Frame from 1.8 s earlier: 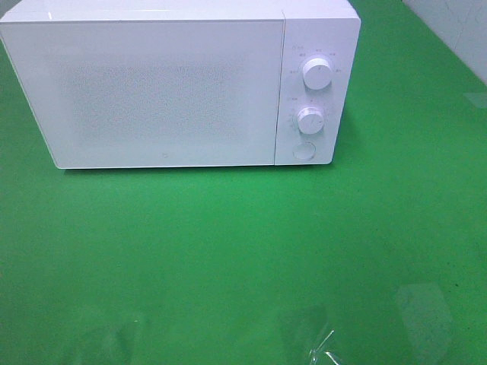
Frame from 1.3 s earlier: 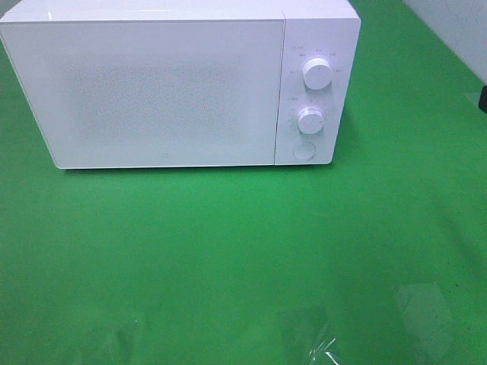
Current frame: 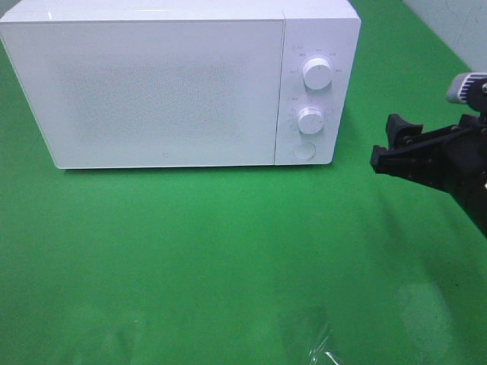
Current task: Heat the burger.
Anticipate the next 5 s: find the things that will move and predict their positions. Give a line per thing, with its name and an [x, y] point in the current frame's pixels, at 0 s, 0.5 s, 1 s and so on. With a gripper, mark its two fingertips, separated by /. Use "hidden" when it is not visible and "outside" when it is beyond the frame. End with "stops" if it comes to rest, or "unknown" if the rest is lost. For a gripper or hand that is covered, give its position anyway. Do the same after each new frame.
black robot gripper: [391, 117]/[398, 117] [337, 135]/[343, 135] [307, 125]/[313, 125] [316, 128]/[320, 131] [323, 153]/[323, 159] [314, 152]/[314, 159] [304, 152]/[304, 158] [304, 149]/[304, 155] stops

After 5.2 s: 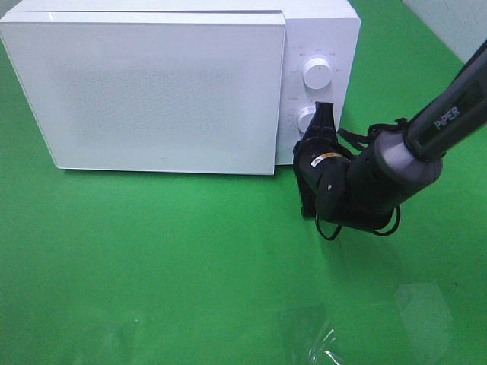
white microwave door: [153, 97] [114, 130] [76, 163] [54, 179] stops
black robot gripper: [304, 147]/[304, 152] [304, 146]/[304, 152] [304, 146]/[304, 151] [305, 142]/[305, 148] [298, 152]/[301, 158] [297, 162]/[302, 166] [309, 185]/[316, 187] [319, 195]/[323, 200] [320, 147]/[327, 198] [287, 116]/[300, 186] [242, 99]/[262, 171]

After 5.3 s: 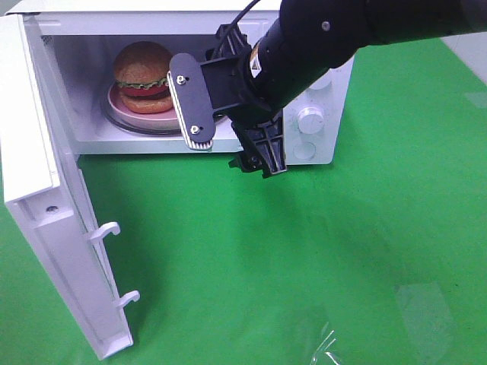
pink plate: [169, 94] [169, 94] [169, 94] [169, 94] [169, 94] [169, 94] [169, 94] [169, 94] [177, 94] [183, 96] [183, 106]
burger: [148, 78] [148, 78] [148, 78] [148, 78] [148, 78] [148, 78] [148, 78] [148, 78] [156, 78] [161, 80] [159, 89]
black robot gripper: [212, 87]/[236, 162] [197, 84]/[218, 153] [190, 83]/[207, 145] [184, 82]/[197, 139] [177, 83]/[189, 137] [174, 85]/[186, 137] [171, 88]/[183, 138] [172, 105]/[179, 130] [176, 110]/[178, 119] [182, 112]/[185, 120] [188, 120]/[191, 129]

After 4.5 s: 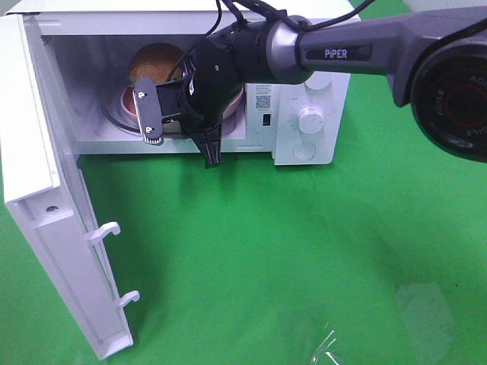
pink plate: [183, 96] [183, 106] [181, 112] [183, 119] [194, 128] [219, 140] [253, 148] [295, 153] [356, 151] [421, 149] [485, 146]
burger: [161, 80] [159, 89] [153, 95] [153, 101] [163, 108] [190, 117] [223, 119] [265, 119] [330, 116] [401, 113] [472, 109]
black robot gripper: [182, 112]/[185, 120] [188, 120]/[191, 129] [189, 125]/[193, 133] [199, 130]/[202, 139] [216, 139]/[219, 148] [247, 151]/[250, 161] [292, 162]/[295, 172] [346, 168]/[349, 180] outside outside outside

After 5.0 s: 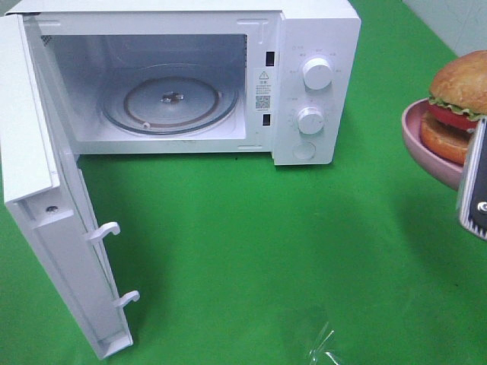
pink plate: [485, 146] hidden hidden hidden hidden hidden [485, 257] stops
black robot gripper: outside outside outside outside [477, 256]/[480, 264] [474, 263]/[477, 271] [469, 257]/[462, 278] [476, 251]/[462, 285] [485, 246]/[466, 293] outside outside

